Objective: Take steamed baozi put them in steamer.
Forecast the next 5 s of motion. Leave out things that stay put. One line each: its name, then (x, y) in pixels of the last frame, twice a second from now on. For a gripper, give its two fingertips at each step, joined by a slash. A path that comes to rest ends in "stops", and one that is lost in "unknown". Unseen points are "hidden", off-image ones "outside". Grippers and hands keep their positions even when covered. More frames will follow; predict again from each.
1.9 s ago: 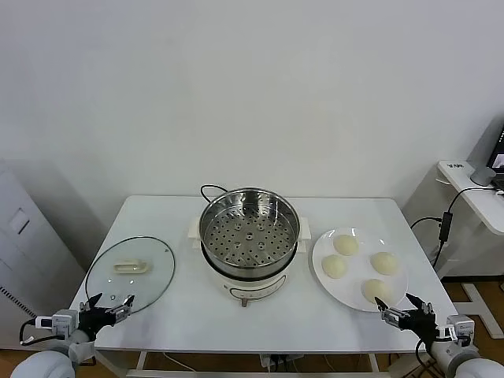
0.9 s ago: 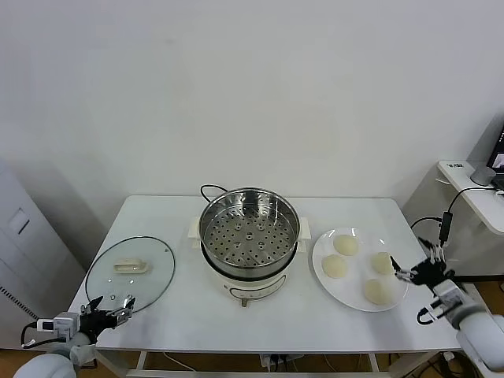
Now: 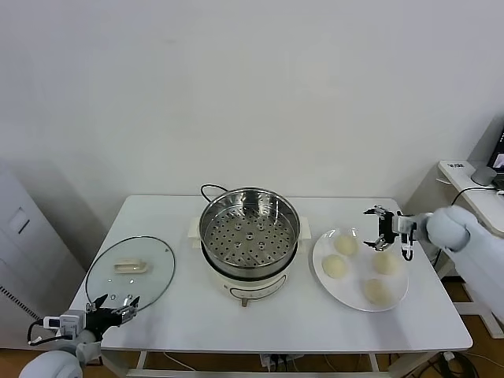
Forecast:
white baozi: (346, 244) (346, 244) (346, 244) (346, 244) (344, 244) (337, 214) (300, 188) (268, 190) (256, 204) (251, 213) (250, 215)
robot's right gripper: (361, 217)/(362, 243) (350, 222)/(356, 247) (347, 227)/(354, 251) (345, 236)/(349, 252) (343, 235)/(347, 249) (329, 195)/(335, 209) (281, 177)/(293, 189) (252, 188)/(267, 196) (246, 205)/(261, 210) (241, 212)/(258, 217) (248, 200)/(274, 210)

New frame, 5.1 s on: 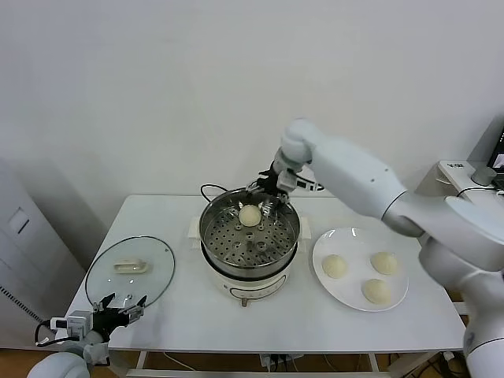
white baozi: (334, 266) (334, 266) (334, 266) (334, 266) (334, 266) (335, 264) (339, 254) (331, 228) (301, 215) (260, 219) (233, 224)
robot's right gripper: (254, 198)/(281, 209) (300, 198)/(323, 219) (326, 222)/(339, 247) (329, 243)/(339, 268) (331, 254)/(340, 278) (332, 259)/(337, 275) (337, 249)/(342, 264) (327, 212)/(331, 227) (281, 196)/(283, 212) (244, 208)/(244, 224) (229, 222)/(227, 237)

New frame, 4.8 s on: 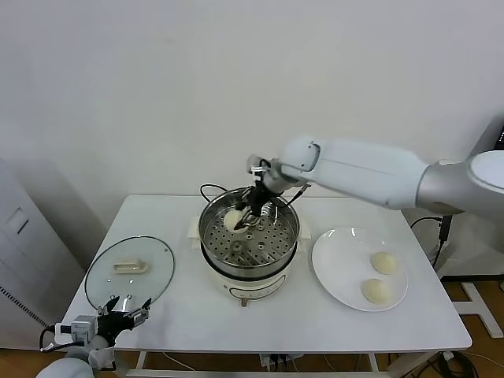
white baozi: (235, 221) (229, 229) (225, 233) stops
white baozi: (376, 291) (376, 291) (376, 291) (376, 291) (376, 291) (376, 291) (376, 291) (376, 291) (357, 270) (324, 235) (293, 211)
robot's right gripper: (232, 218)/(231, 233) (227, 226)/(225, 241) (240, 210)/(238, 236) (315, 202)/(320, 228) (369, 234)/(379, 261) (375, 257)/(388, 285) (372, 274)/(385, 301) (370, 282)/(378, 299) (370, 274)/(377, 289) (328, 209)/(337, 223) (271, 206)/(287, 217)

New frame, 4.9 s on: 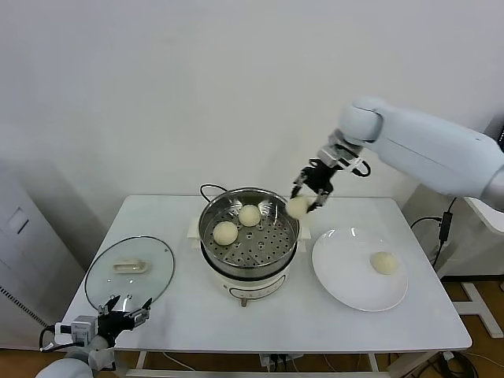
white baozi: (298, 207) (272, 228) (247, 249) (246, 255) stops
robot's right gripper: (281, 203)/(295, 215) (245, 230)/(263, 234) (235, 252)/(253, 252) (230, 256)/(258, 255) (258, 207)/(288, 216) (332, 196)/(354, 216) (366, 215)/(384, 238) (377, 235)/(392, 259) (379, 246)/(393, 270) (380, 253)/(389, 271) (380, 252)/(386, 266)

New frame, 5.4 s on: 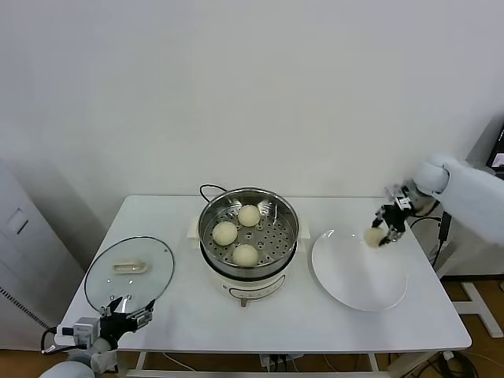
white baozi: (376, 237) (343, 215) (304, 212) (282, 220) (275, 231) (274, 237) stops
robot's left gripper: (123, 297)/(154, 299) (124, 295)/(155, 297) (124, 296)/(155, 298) (125, 295)/(156, 297) (125, 296)/(156, 298) (124, 297)/(155, 298) (121, 290)/(152, 291) (119, 276)/(150, 276) (118, 268)/(150, 269) (105, 266)/(137, 276) (104, 255)/(126, 273)
robot's right gripper: (370, 226)/(376, 241) (338, 207)/(341, 222) (302, 205)/(303, 221) (282, 214)/(281, 230) (277, 227)/(276, 242) (276, 220)/(274, 245) (278, 184)/(270, 207) (304, 146)/(285, 162) (354, 165)/(328, 173) (391, 209)/(364, 213) (394, 236)/(367, 239)

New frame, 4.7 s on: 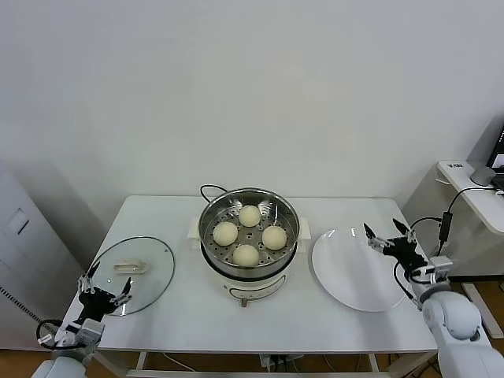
glass lid with cream handle: (130, 275) (130, 275) (130, 275) (130, 275) (130, 275) (129, 275) (122, 263) (137, 242) (153, 220) (183, 217) (216, 218)
robot's left gripper: (101, 263)/(131, 277) (111, 254)/(126, 273) (124, 253)/(129, 272) (124, 246)/(128, 264) (125, 242)/(129, 261) (128, 248)/(130, 256) (122, 241)/(123, 242) (114, 209)/(115, 210) (148, 191)/(148, 192) (187, 191)/(188, 193) (218, 192)/(218, 193)
robot's right gripper: (393, 223)/(366, 226) (394, 240)/(366, 242) (390, 247)/(362, 249) (384, 248)/(357, 251) (385, 248)/(358, 252) (386, 248)/(359, 251) (388, 246)/(361, 250) (385, 244)/(358, 248) (387, 245)/(360, 248) (389, 246)/(362, 250) (390, 248)/(363, 252)

